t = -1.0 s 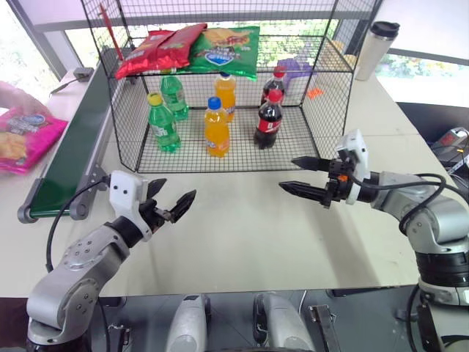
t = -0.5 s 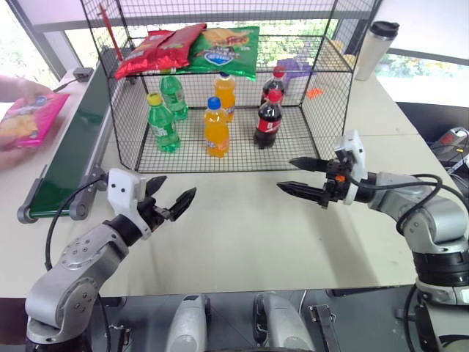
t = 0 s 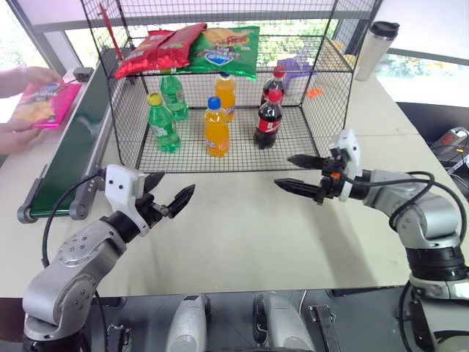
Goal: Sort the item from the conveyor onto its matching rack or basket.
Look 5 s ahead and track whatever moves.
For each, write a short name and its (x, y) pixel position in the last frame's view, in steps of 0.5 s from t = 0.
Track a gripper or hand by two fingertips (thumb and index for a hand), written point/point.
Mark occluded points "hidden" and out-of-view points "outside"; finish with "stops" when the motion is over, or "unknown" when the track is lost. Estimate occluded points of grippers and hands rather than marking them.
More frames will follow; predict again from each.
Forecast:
pink chip bag: (45, 106) (71, 92) (100, 78) (87, 103) (73, 129) (59, 156) (48, 179) (37, 203) (35, 154) (35, 63) (123, 68)
left gripper: (164, 172)/(195, 184) (164, 171)/(195, 184) (164, 171)/(195, 184) (121, 197)/(130, 194) (67, 229)/(49, 207) (29, 261)/(2, 234) (29, 243)/(13, 232) (30, 226)/(24, 229) outside outside (123, 65)/(130, 62)
right gripper: (287, 159)/(274, 181) (285, 160)/(271, 182) (285, 161)/(270, 182) (267, 157)/(256, 180) (245, 153)/(237, 177) (233, 153)/(227, 177) (239, 153)/(232, 177) (244, 153)/(237, 177) (243, 150)/(236, 174) (241, 145)/(233, 169) (243, 118)/(234, 140)
hand on the left: (33, 125)/(41, 131) (56, 106)/(60, 113) (79, 84)/(81, 92) outside outside outside outside outside outside outside outside
hand on the right: (54, 81)/(62, 81) (74, 64)/(82, 62) (97, 43)/(106, 41) outside outside outside outside outside outside outside outside

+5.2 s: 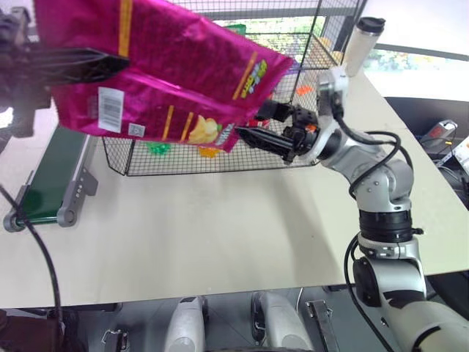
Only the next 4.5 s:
pink chip bag: (158, 70) (193, 72) (228, 78) (287, 47) (298, 33) (296, 28) (297, 30) (293, 45) (286, 47) (284, 49)
left gripper: (123, 65)/(130, 62) (119, 79)/(128, 83) (103, 101)/(115, 112) (139, 117)/(154, 128) (185, 126)/(203, 136) (186, 130)/(204, 138) (186, 132)/(204, 139) (187, 133)/(204, 140) (186, 135)/(203, 142) (181, 140)/(197, 148)
right gripper: (243, 107)/(234, 128) (250, 102)/(240, 118) (260, 102)/(253, 108) (308, 57)/(303, 63) (309, 32)/(306, 38) (305, 34)/(299, 38) (303, 38)/(297, 42) (294, 45)/(289, 51) (280, 33)/(266, 60) (280, 24)/(254, 70)

